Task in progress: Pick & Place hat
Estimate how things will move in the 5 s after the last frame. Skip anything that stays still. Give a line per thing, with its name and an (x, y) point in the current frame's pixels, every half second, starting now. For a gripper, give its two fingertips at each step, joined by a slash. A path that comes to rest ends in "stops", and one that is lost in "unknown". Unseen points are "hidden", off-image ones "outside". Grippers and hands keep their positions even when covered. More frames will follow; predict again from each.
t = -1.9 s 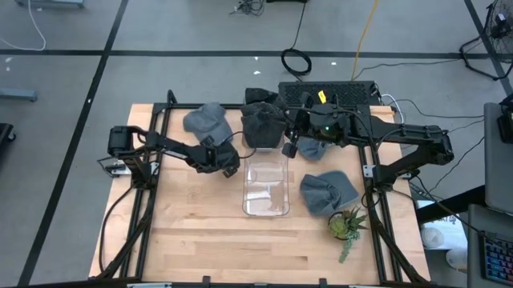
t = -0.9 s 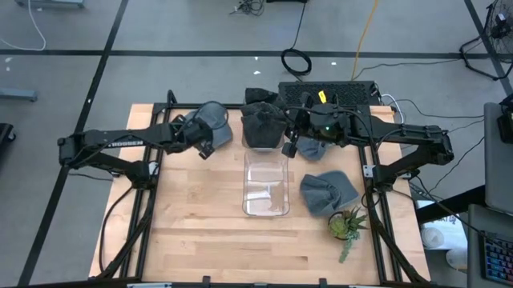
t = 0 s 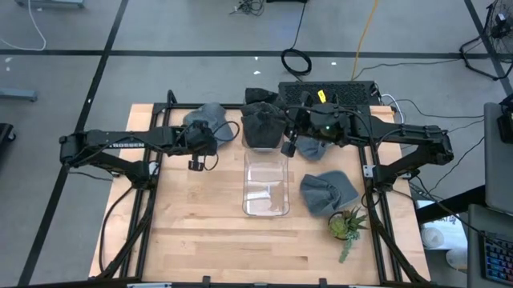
robot's left gripper: (209, 145)/(209, 145) (211, 137)/(213, 147) (212, 140)/(217, 151) (216, 147)/(221, 156) (219, 143)/(223, 151) (219, 140)/(224, 151) (213, 132)/(218, 141) (214, 138)/(214, 139) (209, 129)/(209, 129) (200, 122)/(200, 123) (199, 122)/(199, 123)
robot's right gripper: (272, 119)/(273, 117) (272, 120)/(275, 114) (273, 120)/(276, 112) (272, 122)/(275, 114) (271, 125)/(273, 117) (272, 126)/(274, 118) (269, 136)/(271, 129) (265, 137)/(267, 129) (268, 137)/(270, 129) (273, 137)/(275, 128) (272, 137)/(278, 124)

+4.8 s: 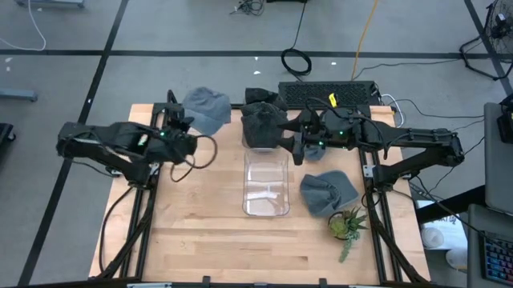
blue-gray baseball cap: (206, 110) (216, 120) (227, 129) (236, 133) (244, 133) (252, 133) (272, 132) (280, 125) (278, 127) (272, 136) (268, 143)
robot's left gripper: (194, 118)/(194, 119) (204, 129)/(204, 130) (206, 137)/(205, 137) (212, 140)/(212, 140) (220, 141)/(220, 141) (221, 142)/(221, 142) (217, 140)/(217, 146) (212, 137)/(214, 145) (212, 123)/(216, 128) (212, 119)/(216, 123) (210, 114)/(215, 118)
robot's right gripper: (273, 138)/(278, 126) (273, 127)/(278, 122) (275, 118)/(280, 119) (268, 119)/(272, 122) (269, 125)/(271, 127) (270, 125)/(270, 125) (284, 113)/(284, 113) (301, 102)/(301, 101) (284, 108)/(284, 107) (272, 131)/(272, 131) (270, 149)/(270, 149)

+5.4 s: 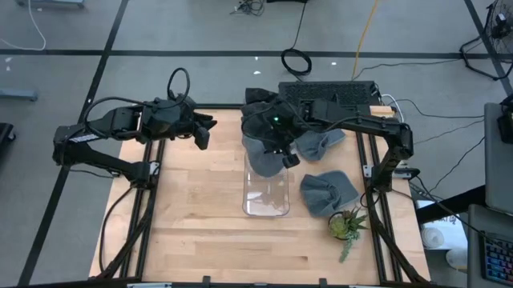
blue-gray baseball cap: (265, 152) (264, 157) (264, 161) (264, 163) stops
robot's right gripper: (266, 152)/(266, 151) (263, 151)/(263, 150) (266, 153)/(266, 152) (268, 154)/(268, 154) (269, 150)/(268, 147) (269, 143)/(266, 129) (273, 129)/(276, 114) (279, 113)/(288, 97) (299, 123)/(310, 110) (324, 111)/(338, 100) (339, 94)/(355, 89)

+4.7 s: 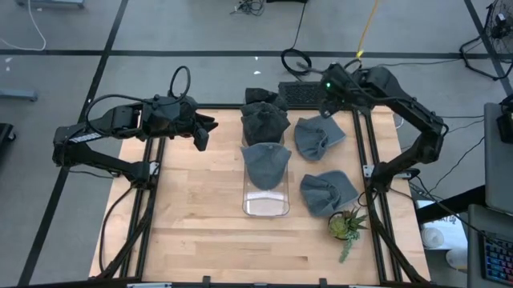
blue-gray baseball cap: (317, 137) (317, 137) (317, 137) (317, 137) (317, 137) (317, 138) (316, 135) (319, 117) (328, 88) (321, 78) (309, 72)
robot's left gripper: (214, 120)/(218, 124) (214, 119)/(218, 124) (214, 119)/(218, 124) (215, 120)/(218, 125) (215, 120)/(218, 125) (215, 121)/(218, 125) (216, 124)/(219, 128) (218, 129)/(220, 133) (222, 123)/(224, 126) (225, 111)/(226, 113) (226, 101)/(225, 102)
robot's right gripper: (331, 102)/(347, 94) (342, 91)/(359, 89) (355, 109)/(371, 115) (340, 125)/(352, 133) (334, 132)/(344, 141) (333, 136)/(337, 141) (336, 134)/(336, 134) (338, 119)/(338, 119) (350, 87)/(350, 87) (347, 68)/(347, 68) (329, 63)/(329, 63)

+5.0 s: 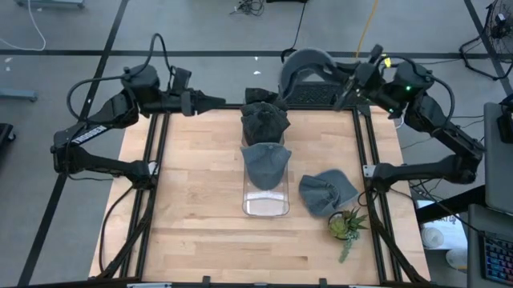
blue-gray baseball cap: (309, 72) (293, 72) (271, 86) (266, 90) (261, 95) (253, 96) (249, 94) (240, 97) (238, 106) (246, 110) (248, 114)
robot's left gripper: (226, 101)/(225, 102) (226, 109)/(222, 107) (224, 120)/(216, 111) (233, 124)/(224, 114) (231, 127)/(223, 119) (222, 123)/(221, 122) (220, 119)/(219, 119) (215, 125)/(214, 125) (223, 133)/(222, 133) (231, 133)/(231, 134) (233, 139)/(233, 139)
robot's right gripper: (329, 63)/(329, 63) (305, 76)/(305, 76) (280, 104)/(280, 104) (270, 118)/(270, 118) (271, 120)/(271, 120) (270, 119)/(270, 119) (280, 114)/(287, 103) (299, 101)/(318, 82) (311, 98)/(324, 79) (307, 96)/(313, 76) (282, 105)/(283, 87)

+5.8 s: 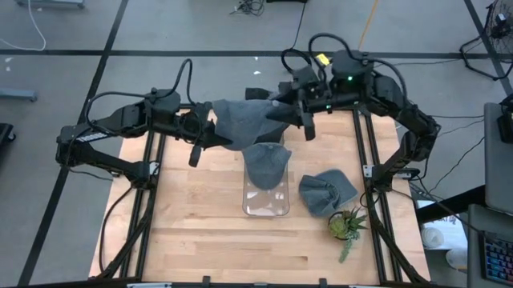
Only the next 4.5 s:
blue-gray baseball cap: (250, 121) (259, 138) (267, 155) (270, 170) (260, 172) (263, 167) stops
robot's left gripper: (232, 141)/(232, 141) (231, 142)/(230, 146) (208, 133)/(208, 140) (204, 121)/(205, 128) (203, 125)/(204, 131) stops
robot's right gripper: (269, 116)/(268, 106) (272, 109)/(272, 108) (281, 133)/(281, 133) (267, 171)/(267, 171) (254, 173)/(254, 173) (258, 163)/(258, 163) (261, 158)/(261, 156) (264, 159)/(265, 149) (269, 171)/(269, 170) (269, 170)/(269, 170)

